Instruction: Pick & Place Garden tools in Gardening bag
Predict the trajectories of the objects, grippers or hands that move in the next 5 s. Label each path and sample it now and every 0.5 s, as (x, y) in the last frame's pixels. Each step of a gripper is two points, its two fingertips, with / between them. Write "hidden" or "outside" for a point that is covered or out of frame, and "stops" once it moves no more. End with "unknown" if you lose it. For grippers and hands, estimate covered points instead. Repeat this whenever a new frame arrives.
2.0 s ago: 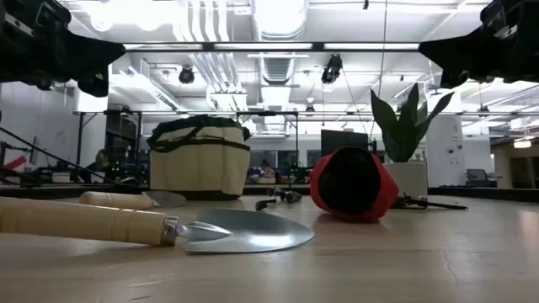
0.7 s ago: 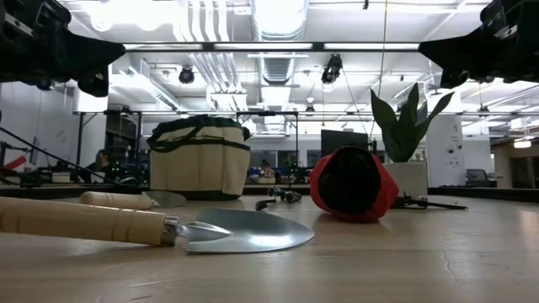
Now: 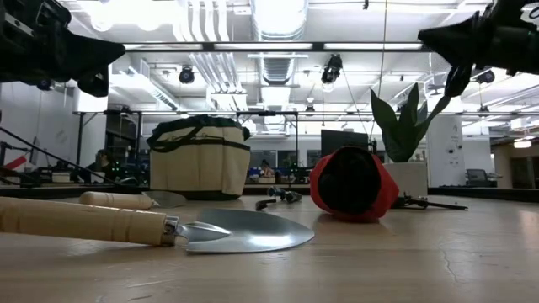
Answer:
red and black gardening gloves: (354, 184) (354, 184) (354, 184) (354, 184) (354, 184) (354, 184) (354, 187) (307, 151) (228, 77) (216, 60) (209, 81)
robot's right gripper: (416, 34)/(416, 34) (419, 19)/(419, 19) (400, 38)/(400, 38) (377, 63)/(378, 76) (357, 111)/(357, 130) (354, 155)/(352, 166) (354, 175)/(354, 178) (307, 137)/(307, 138) (239, 68)/(239, 68) (228, 54)/(228, 54) (214, 80)/(214, 81)

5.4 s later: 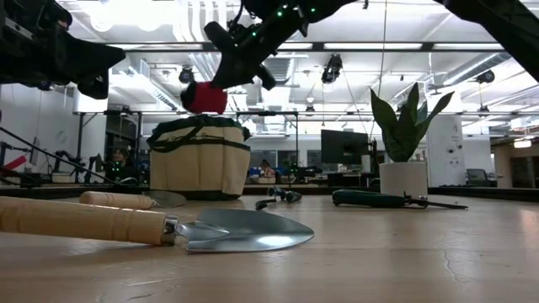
robot's left gripper: (120, 55)/(119, 55) (120, 55)/(120, 55) (120, 55)/(119, 55) (119, 28)/(119, 28) outside (121, 6)/(121, 5) (134, 24)/(134, 23) (140, 38)/(140, 38) (133, 64)/(133, 63) (130, 122)/(134, 105) (119, 162)/(130, 145)
robot's right gripper: (211, 84)/(215, 86) (206, 75)/(216, 83) (194, 44)/(201, 57) outside outside (295, 8)/(295, 8) (329, 14)/(329, 14) (363, 42)/(362, 42) (373, 55)/(373, 55) stops

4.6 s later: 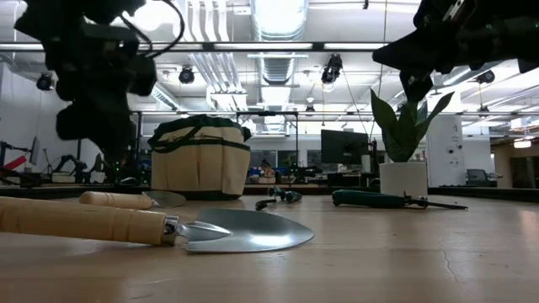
wooden-handled trowel: (132, 200) (132, 200) (132, 200) (127, 198) (127, 198) (126, 194) (125, 189) (128, 177) (146, 139) (172, 92) (196, 78)
robot's left gripper: (123, 140)/(130, 122) (119, 164)/(129, 148) (117, 176)/(128, 161) (111, 196)/(121, 185) (112, 193)/(118, 185) (113, 190)/(117, 186) (105, 173)/(108, 168) (106, 174)/(108, 169) (125, 145)/(127, 138) (164, 85)/(168, 77) (189, 77)/(191, 71)
robot's right gripper: (373, 57)/(373, 57) (373, 56)/(373, 56) (372, 51)/(372, 51) (371, 44)/(371, 44) stops

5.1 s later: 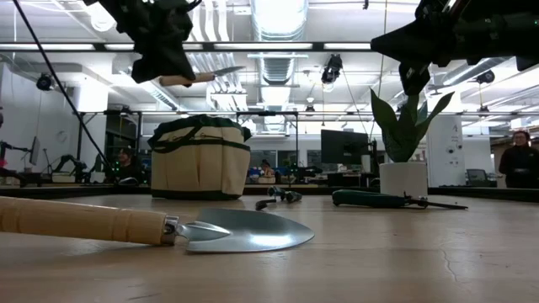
wooden-handled trowel: (200, 77) (205, 85) (199, 107) hidden hidden hidden hidden hidden hidden hidden hidden
robot's left gripper: (190, 80)/(192, 75) (190, 92)/(191, 91) (182, 108)/(181, 111) (183, 115)/(182, 118) (179, 116)/(176, 122) (187, 102)/(192, 98) (208, 60)/(209, 57) (215, 16)/(215, 16) outside (148, 16)/(148, 15) (132, 7)/(131, 6)
robot's right gripper: (371, 45)/(371, 45) (371, 45)/(371, 45) (371, 46)/(371, 46) (371, 50)/(371, 50) (371, 51)/(371, 51) (370, 34)/(370, 35) (366, 22)/(366, 22) (361, 33)/(361, 34) (358, 28)/(358, 28) (363, 61)/(363, 61) (360, 81)/(362, 84)

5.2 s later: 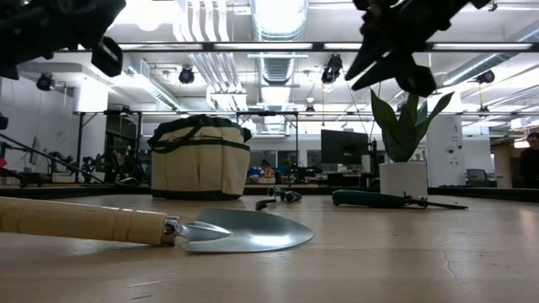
green-handled pruning shears: (394, 200) (394, 200) (394, 200) (394, 200) (395, 200) (397, 200) (397, 200) (397, 200) (397, 200) (394, 200) (372, 192)
robot's left gripper: (126, 8)/(126, 7) (127, 32)/(126, 31) (132, 41)/(132, 41) (133, 51)/(132, 50) stops
robot's right gripper: (347, 81)/(352, 89) (338, 108)/(347, 115) (343, 151)/(351, 154) (345, 177)/(352, 179) (345, 196)/(351, 196) (338, 198)/(338, 198) (333, 170)/(333, 170) (352, 175)/(360, 178) (353, 191)/(361, 192) (354, 205)/(360, 206) (336, 195)/(338, 196)

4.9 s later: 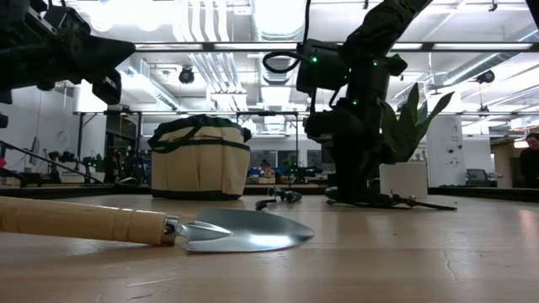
green-handled pruning shears: (386, 199) (308, 150) (243, 100) (243, 104) (248, 112) (242, 119) (240, 116) (239, 113) (239, 107) (246, 90) (250, 110)
robot's right gripper: (344, 200)/(346, 201) (271, 136)/(273, 138) (226, 67)/(228, 69) (231, 63)/(233, 65) (243, 79)/(244, 81) (236, 81)/(237, 84) (228, 88)/(230, 90) (227, 77)/(229, 79) (229, 73)/(231, 76) (237, 51)/(239, 54) (241, 73)/(243, 76)

